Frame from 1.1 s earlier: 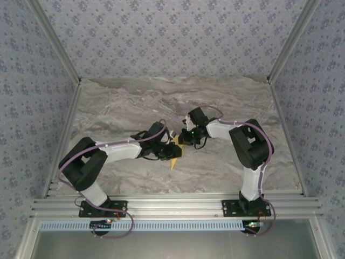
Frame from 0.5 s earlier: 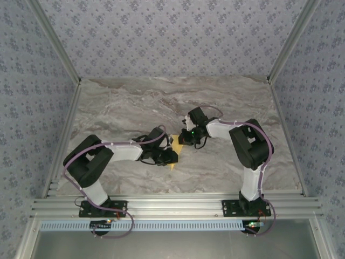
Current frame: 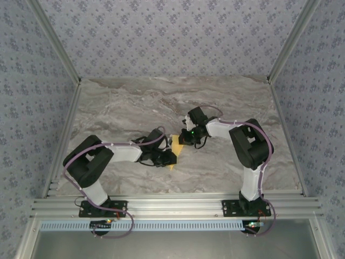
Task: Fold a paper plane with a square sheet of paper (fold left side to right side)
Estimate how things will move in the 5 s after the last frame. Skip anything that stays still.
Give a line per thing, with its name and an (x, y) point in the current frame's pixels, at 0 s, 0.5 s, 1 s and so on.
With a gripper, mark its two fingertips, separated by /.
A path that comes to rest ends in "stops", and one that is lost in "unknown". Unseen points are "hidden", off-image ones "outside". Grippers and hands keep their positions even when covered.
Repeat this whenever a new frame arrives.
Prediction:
yellow paper plane: (177, 147) (177, 147) (177, 147) (177, 147) (178, 146) (178, 146) (177, 147) (179, 148) (183, 150) (184, 151) (184, 154)
robot's left gripper: (174, 164)/(176, 163) (169, 172)/(170, 172) (172, 163)/(174, 163) (174, 164)/(176, 163) (170, 173)/(171, 173) (156, 160)/(162, 159) (146, 153)/(154, 152) (142, 153)/(150, 152) (139, 153)/(147, 152) stops
robot's right gripper: (180, 143)/(180, 144) (180, 144)/(180, 144) (180, 144)/(180, 144) (180, 144)/(180, 144) (180, 143)/(180, 143) (176, 130)/(185, 130) (174, 143)/(184, 144) (177, 145)/(177, 145) (190, 150)/(190, 150) (184, 140)/(184, 140) (192, 150)/(198, 151)

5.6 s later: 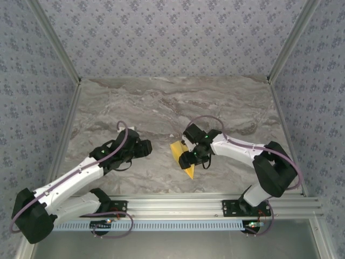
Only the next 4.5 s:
yellow paper plane: (183, 157) (183, 158) (183, 149) (183, 115) (187, 117) stops
robot's left gripper: (135, 148)/(148, 145) (133, 150)/(147, 147) (133, 150)/(147, 147) (130, 147)/(147, 144) (129, 146)/(146, 144) (125, 142)/(142, 137) (101, 127)/(119, 120) (96, 132)/(114, 130) (97, 128)/(114, 126) (100, 125)/(117, 123)
robot's right gripper: (183, 166)/(194, 163) (181, 166)/(189, 163) (185, 162)/(186, 162) (184, 117)/(185, 117) (187, 123)/(188, 123) (185, 121)/(195, 119) (221, 118)/(242, 119) (236, 137)/(255, 140) (229, 126)/(247, 127) (228, 125)/(247, 126)

